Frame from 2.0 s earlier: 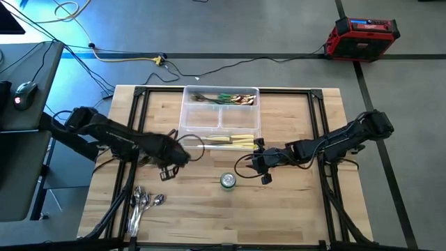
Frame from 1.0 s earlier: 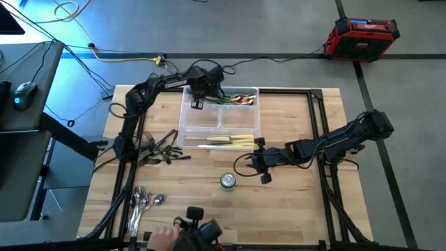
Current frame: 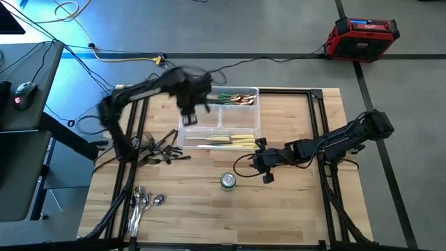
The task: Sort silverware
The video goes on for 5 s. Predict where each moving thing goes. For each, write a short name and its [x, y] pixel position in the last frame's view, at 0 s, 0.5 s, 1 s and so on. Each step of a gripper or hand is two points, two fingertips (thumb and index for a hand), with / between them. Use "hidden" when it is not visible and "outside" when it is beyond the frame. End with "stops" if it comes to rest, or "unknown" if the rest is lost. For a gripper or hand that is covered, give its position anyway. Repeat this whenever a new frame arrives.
black fork: [170, 159] [170, 159] [170, 159] [170, 160] [170, 164] [169, 167] [185, 139] [203, 95] [208, 98] stops
human hand: outside outside outside outside outside outside outside [174, 249]/[171, 242] [169, 239]/[169, 224] outside outside
robot's left gripper: [188, 111]/[188, 113] [163, 153]/[164, 155] [159, 163]/[160, 167] [161, 158]/[162, 162] [166, 164]/[167, 168] [166, 169]/[166, 170] [191, 134]/[191, 134] [203, 98]/[203, 98] [196, 95]/[196, 96] [180, 99]/[181, 102] [168, 144]/[170, 147]

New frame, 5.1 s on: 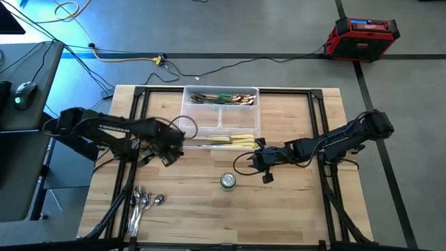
black fork: [154, 156] [154, 156] [155, 158] [166, 145] [199, 104] [203, 102] [208, 100] stops
black fork: [153, 152] [153, 152] [154, 155] [158, 163] stops
black fork: [160, 153] [160, 153] [162, 157] [165, 160] stops
robot's left gripper: [163, 149]/[165, 152] [153, 155]/[155, 157] [156, 158]/[156, 158] [167, 149]/[167, 149] [203, 103]/[203, 103] [205, 97]/[205, 97] [190, 96]/[189, 99] [174, 119]/[176, 123] [153, 159]/[156, 161] [156, 164]/[158, 166] [156, 167]/[156, 167]

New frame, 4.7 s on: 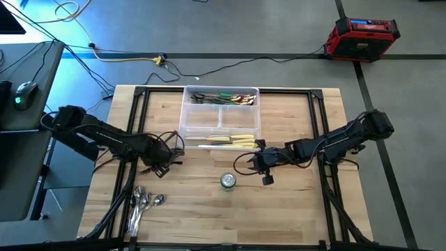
black fork: [158, 163] [159, 166] [175, 135] [207, 99] [211, 96] [210, 98] stops
black fork: [162, 144] [162, 144] [162, 144] [162, 144] [162, 144] [162, 144] [162, 144] [162, 144] [162, 144] [162, 142] [167, 125]
robot's left gripper: [153, 164]/[156, 167] [158, 167]/[158, 167] [172, 137]/[172, 137] [211, 97]/[211, 97] [206, 98]/[206, 98] [183, 96]/[183, 99] [170, 120]/[171, 123] [156, 142]/[158, 144] [157, 141]/[160, 144] [159, 141]/[161, 142] [162, 127]/[162, 127]

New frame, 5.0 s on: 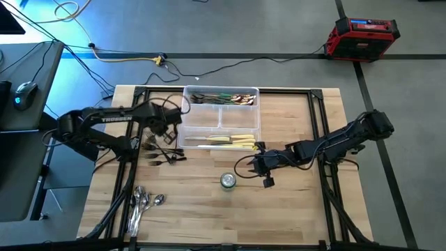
black fork: [164, 128] [201, 96] [211, 94] [211, 97] stops
black fork: [167, 162] [167, 162] [167, 162] [167, 162] [167, 162] [167, 162] [167, 162] [167, 162] [167, 163] [166, 164] [174, 150]
robot's left gripper: [160, 129]/[161, 129] [200, 96]/[200, 96] [208, 98]/[208, 98] [203, 96]/[203, 98] [188, 110]/[189, 113] [166, 156]/[167, 158] [164, 159]/[165, 161] [164, 156]/[164, 159] [163, 156]/[164, 158] [163, 161]/[163, 161] [168, 167]/[168, 167]

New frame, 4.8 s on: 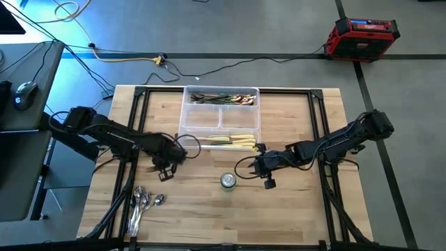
black fork: [166, 165] [185, 128] [200, 102] [205, 97] [205, 99] [206, 99] [208, 98] [211, 98] stops
human hand: outside outside outside [171, 243]/[173, 229] [166, 247]/[165, 235] [164, 249]/[159, 241] outside outside outside outside outside
robot's left gripper: [162, 166]/[162, 166] [187, 141]/[187, 141] [209, 93]/[209, 93] [201, 96]/[201, 96] [196, 96]/[195, 98] [179, 102]/[180, 105] [171, 128]/[171, 129] [183, 112]/[183, 112] [163, 127]/[163, 127] [156, 156]/[157, 157] [154, 152]/[156, 157]

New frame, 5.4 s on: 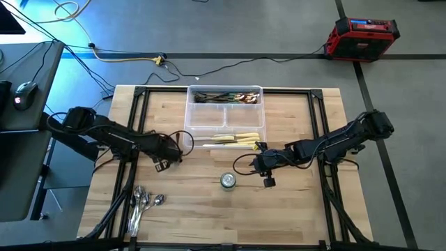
black fork: hidden hidden hidden [171, 158] [175, 161] stops
black fork: hidden hidden hidden [172, 158] [176, 162] [177, 163] [178, 163] [179, 165] [180, 167] stops
black fork: [178, 149] [179, 149] [179, 142] [178, 136] stops
robot's left gripper: [157, 149]/[159, 153] [158, 153]/[159, 156] [164, 160]/[164, 160] [166, 162]/[166, 162] [169, 162]/[171, 166] [175, 161]/[176, 165] [177, 164]/[178, 167] [178, 168]/[179, 170] stops

